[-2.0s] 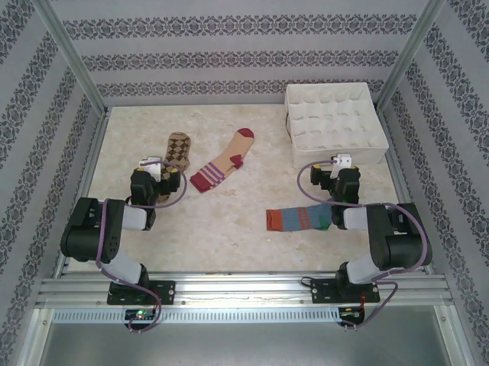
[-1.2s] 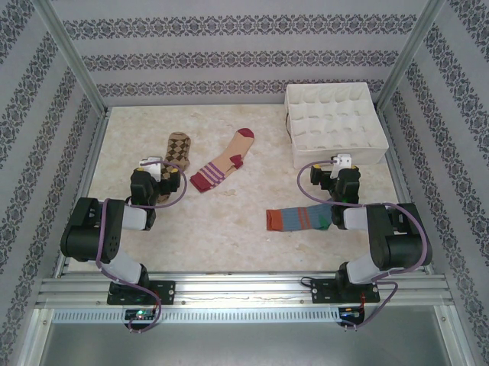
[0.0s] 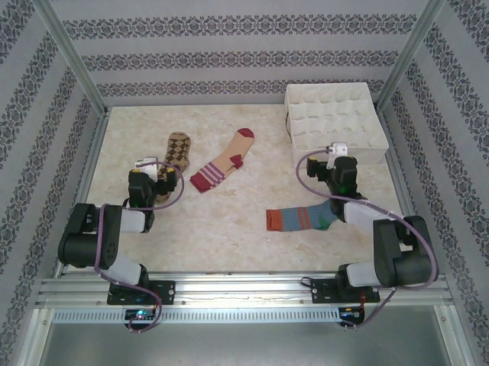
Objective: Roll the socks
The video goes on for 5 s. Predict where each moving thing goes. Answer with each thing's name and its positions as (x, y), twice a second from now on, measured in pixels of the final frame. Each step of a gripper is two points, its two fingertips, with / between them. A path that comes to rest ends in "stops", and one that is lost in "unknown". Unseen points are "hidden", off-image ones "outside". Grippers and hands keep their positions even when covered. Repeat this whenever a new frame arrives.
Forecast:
tan and maroon striped sock: (225, 161) (225, 161) (225, 162) (227, 165) (231, 167) (239, 171) (244, 175) (246, 178) stops
robot's left gripper: (143, 169)/(169, 169) (133, 160)/(160, 155) (132, 186)/(158, 175) (137, 197)/(164, 190) (183, 183)/(204, 194) (218, 186)/(227, 202) (228, 187)/(238, 204) (234, 194)/(239, 202) (240, 198)/(241, 200) stops
robot's right gripper: (314, 158)/(340, 158) (247, 156)/(269, 146) (195, 187)/(206, 177) (205, 192)/(206, 191) (224, 194)/(224, 194) (239, 202)/(239, 202) (245, 202)/(245, 202) (248, 207)/(248, 207) (247, 209)/(254, 207) (247, 204)/(256, 200) (253, 206)/(261, 203)

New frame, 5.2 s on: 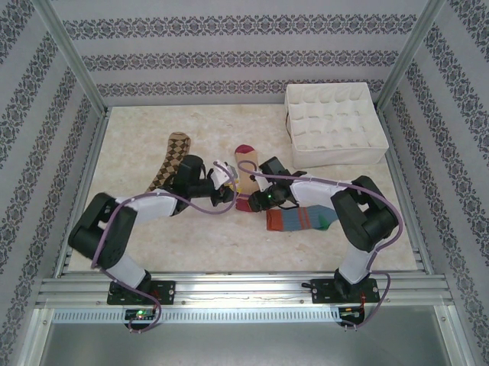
tan and maroon striped sock: (248, 178) (248, 177) (248, 177) (250, 178) (254, 180) (255, 181) (257, 182) (255, 181) (256, 181) (257, 183) (258, 186)
robot's left gripper: (238, 183)/(241, 190) (238, 199)/(237, 209) (241, 205)/(238, 215) (244, 204)/(244, 205) (251, 210)/(251, 210) (246, 207)/(247, 207) (246, 203)/(246, 203) (241, 200)/(243, 205) (243, 192)/(245, 198) (244, 200)/(246, 208) (245, 199)/(248, 203)
robot's right gripper: (253, 206)/(261, 203) (253, 205)/(259, 203) (253, 205)/(259, 203) (252, 206)/(260, 204) (262, 198)/(266, 197) (255, 204)/(261, 204) (255, 209)/(259, 208) (256, 205)/(256, 205) (255, 205)/(256, 205) (254, 213)/(255, 213) (256, 209)/(264, 210)

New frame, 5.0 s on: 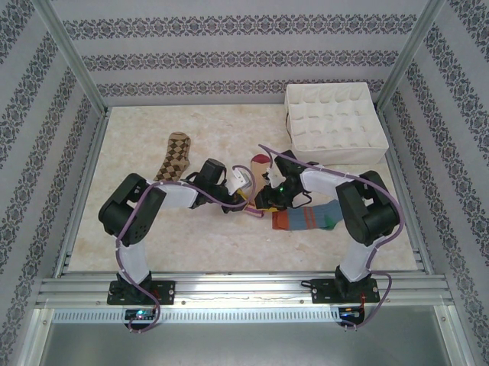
robot's left gripper: (245, 199)/(248, 203) (241, 197)/(244, 204) (242, 202)/(242, 212) (246, 205)/(245, 215) (247, 204)/(246, 210) (243, 213)/(243, 213) (246, 220)/(246, 220) (247, 217)/(247, 217) (246, 216)/(246, 216) stops

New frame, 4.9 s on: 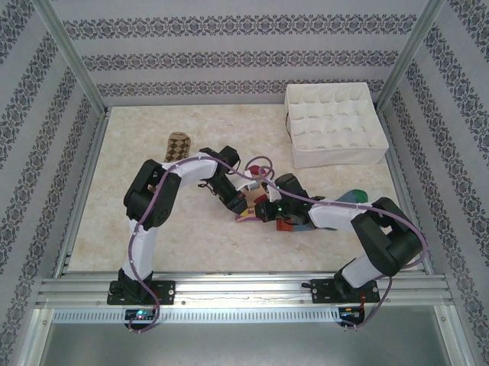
tan and maroon striped sock: (253, 194) (253, 191) (254, 191) (254, 191) (254, 191) (258, 191) (261, 192) (264, 193) (259, 193) (256, 193) (254, 193)
robot's left gripper: (244, 214)/(245, 214) (241, 204)/(243, 208) (239, 202)/(240, 211) (244, 207)/(243, 219) (246, 204)/(244, 214) (248, 207)/(248, 207) (254, 209)/(254, 209) (256, 207)/(256, 207) (248, 206)/(249, 208) (238, 204)/(239, 214) (247, 201)/(246, 211)
robot's right gripper: (255, 211)/(256, 211) (257, 207)/(257, 207) (256, 207)/(256, 207) (256, 207)/(256, 207) (255, 207)/(255, 207) (259, 204)/(266, 206) (267, 204)/(273, 206) (261, 206)/(268, 207) (259, 204)/(260, 204) stops

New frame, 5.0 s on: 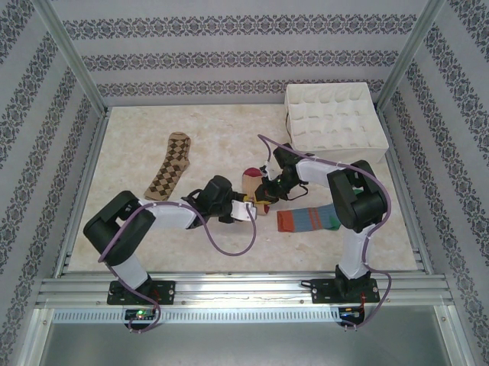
robot's left gripper: (247, 201)/(246, 211) (249, 204)/(249, 204) (254, 206)/(254, 207) (254, 204)/(254, 204) (252, 204)/(253, 206) (243, 203)/(244, 210) (249, 202)/(248, 214) (250, 191)/(251, 205) (256, 194)/(256, 207) (254, 201)/(254, 202) (251, 196)/(251, 196)
robot's right gripper: (256, 202)/(257, 202) (254, 201)/(262, 203) (262, 196)/(271, 199) (260, 199)/(268, 200) (261, 200)/(262, 200) (260, 201)/(261, 202) (260, 202)/(260, 202) (260, 202)/(260, 202) (259, 202)/(260, 202) (257, 200)/(265, 202) (260, 198)/(269, 200)

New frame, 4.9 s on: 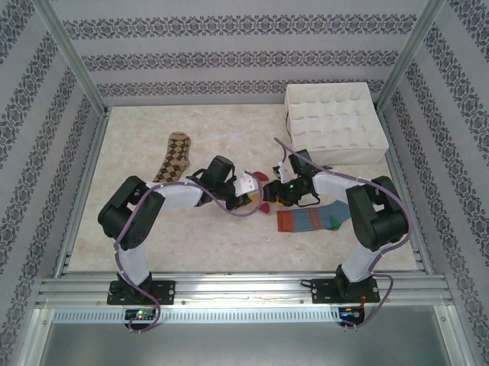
robot's left gripper: (252, 199)/(252, 199) (255, 194)/(255, 194) (249, 196)/(250, 201) (247, 203)/(248, 216) (255, 204)/(254, 214) (255, 207)/(255, 209) (255, 206)/(255, 207) (251, 204)/(252, 210) (244, 203)/(245, 215) (251, 206)/(251, 208) (255, 204)/(255, 205)
robot's right gripper: (260, 199)/(269, 202) (256, 198)/(266, 199) (260, 201)/(260, 201) (264, 209)/(264, 209) (263, 210)/(263, 211) (261, 209)/(272, 211) (260, 201)/(270, 202) (260, 203)/(262, 204) (259, 204)/(260, 204) (259, 203)/(262, 203) (262, 198)/(272, 201)

